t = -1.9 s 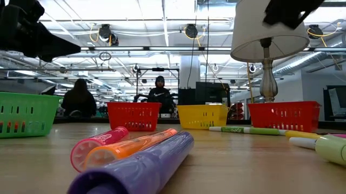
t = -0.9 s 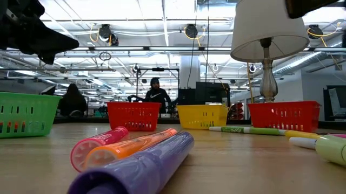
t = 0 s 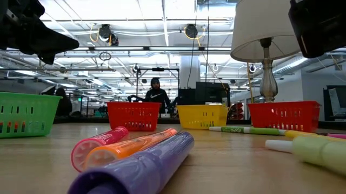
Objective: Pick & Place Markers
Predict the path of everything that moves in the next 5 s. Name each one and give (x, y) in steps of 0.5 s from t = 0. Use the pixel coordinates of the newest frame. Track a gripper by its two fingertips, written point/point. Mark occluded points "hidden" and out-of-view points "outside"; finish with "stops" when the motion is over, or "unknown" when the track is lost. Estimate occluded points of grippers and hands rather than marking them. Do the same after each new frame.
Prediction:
white marker: (312, 150) (299, 115) (285, 80) (271, 45) (203, 72) (146, 99) (137, 119) (135, 125) stops
robot's left gripper: (79, 44)/(78, 43) (79, 44)/(78, 43) (79, 44)/(78, 43) (79, 44)/(78, 43) (78, 22)/(76, 20) (75, 15)/(73, 13) stops
robot's right gripper: outside outside outside (279, 45)/(279, 47) (152, 52)/(153, 53) (143, 97)/(144, 97) (139, 97)/(145, 100) outside outside outside (344, 59)/(344, 59)

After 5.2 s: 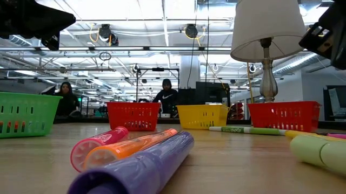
yellow marker: (320, 138) (320, 138) (320, 138) (320, 138) (313, 138) (309, 137) (299, 125) (291, 113) (254, 79) (217, 46) (210, 81)
red plastic basket: (284, 117) (284, 117) (284, 117) (284, 117) (287, 117) (290, 117) (294, 117) stops
robot's right gripper: (344, 59)/(344, 59) (283, 65)/(283, 65) (297, 109)/(297, 109) (305, 119)/(307, 120) (304, 138)/(314, 140) (292, 140)/(300, 142) (274, 121)/(281, 128) (257, 99)/(263, 111) (230, 42)/(234, 60) (212, 32)/(217, 44) (208, 70)/(215, 76)

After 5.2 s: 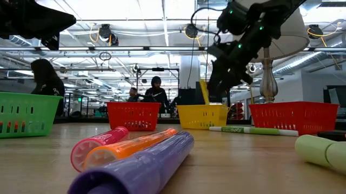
robot's left gripper: (76, 19)/(74, 17) (76, 22)/(74, 20) (76, 24)/(74, 23) (76, 26)/(75, 24) (81, 32)/(80, 31) (84, 37)/(83, 36) (84, 41)/(83, 40) (82, 42)/(80, 41) (82, 44)/(80, 43) (82, 40)/(81, 39) (82, 40)/(81, 39)
robot's right gripper: (207, 89)/(214, 93) (199, 79)/(202, 80) outside outside outside outside (289, 10)/(289, 10) (281, 19)/(281, 19) (277, 21)/(277, 21) (274, 22)/(274, 22) (270, 24)/(270, 24)

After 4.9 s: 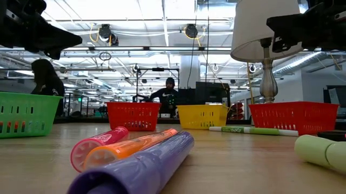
robot's left gripper: (82, 40)/(81, 39) (82, 40)/(81, 39) (83, 35)/(81, 34) (82, 33)/(81, 32) (81, 44)/(80, 42) (78, 47)/(77, 45) stops
robot's right gripper: (271, 24)/(271, 24) (270, 23)/(270, 23) (266, 28)/(266, 28) (259, 41)/(259, 41) (269, 37)/(269, 37) outside outside outside outside outside outside

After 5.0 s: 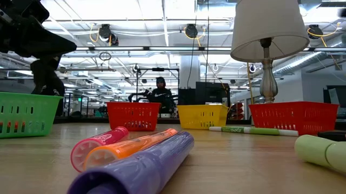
teal-capped marker: hidden (289, 53) (299, 100) hidden hidden hidden hidden hidden hidden hidden hidden
robot's left gripper: (76, 47)/(75, 45) (76, 51)/(74, 49) (76, 52)/(74, 50) (76, 52)/(74, 50) (76, 52)/(74, 50) (76, 52)/(74, 50) (76, 52)/(74, 50) (80, 54)/(79, 53) (82, 51)/(81, 49) (80, 52)/(79, 52) (87, 28)/(87, 28)
robot's right gripper: outside (295, 57)/(293, 57) (304, 102)/(302, 101) (307, 103)/(300, 100) outside outside outside outside outside outside outside

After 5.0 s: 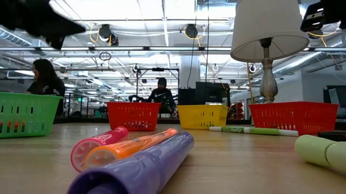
pink highlighter: (99, 146) (99, 146) (99, 146) (99, 146) (98, 145) (93, 68) (89, 6) hidden (29, 11) (22, 54) (16, 100)
robot's left gripper: (87, 28)/(87, 28) (128, 23)/(127, 22) (169, 39)/(140, 37) (131, 116)/(84, 123) (109, 162)/(77, 165) (80, 142)/(65, 143) outside outside (42, 18)/(36, 14) (19, 65)/(11, 64) (20, 95)/(1, 96)

